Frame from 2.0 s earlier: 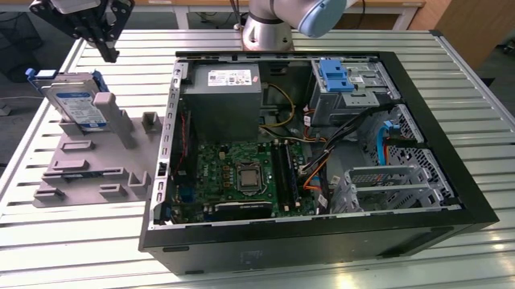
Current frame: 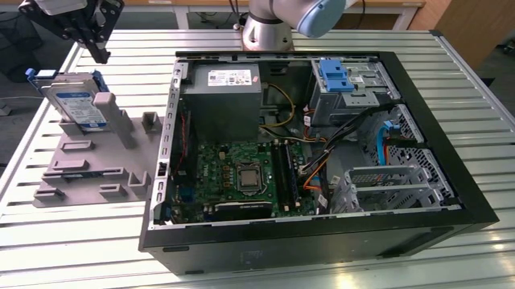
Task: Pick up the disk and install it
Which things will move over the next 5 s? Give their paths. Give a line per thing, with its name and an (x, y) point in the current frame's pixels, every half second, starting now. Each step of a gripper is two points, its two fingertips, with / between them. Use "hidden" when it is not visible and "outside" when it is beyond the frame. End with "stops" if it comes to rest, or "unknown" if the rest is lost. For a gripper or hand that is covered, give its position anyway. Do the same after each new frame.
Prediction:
gripper: (107, 61)/(107, 61) (103, 61)/(103, 61) (100, 62)/(100, 62) (98, 62)/(97, 62) (97, 62)/(97, 62) (97, 62)/(97, 62) (96, 62)/(96, 62) (92, 61)/(92, 61) (85, 59)/(84, 59) (79, 58)/(78, 58) (73, 59)/(73, 59)

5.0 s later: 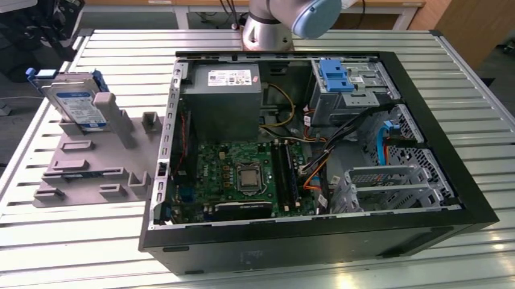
gripper: (73, 59)/(73, 59) (72, 59)/(72, 59) (72, 59)/(72, 59) (71, 59)/(71, 59) (66, 59)/(66, 59) (63, 59)/(62, 59) (62, 59)/(62, 59) (62, 59)/(62, 59) (61, 59)/(61, 59) (56, 59)/(55, 59) (46, 59)/(46, 59)

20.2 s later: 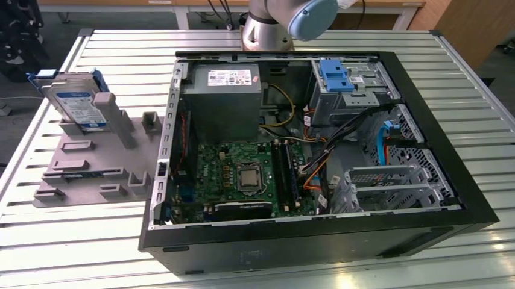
gripper: (46, 61)/(36, 72) (47, 59)/(34, 73) (47, 59)/(35, 74) (48, 60)/(36, 74) (48, 60)/(36, 75) (49, 60)/(36, 75) (49, 61)/(37, 75) (50, 62)/(38, 76) (51, 65)/(40, 80) stops

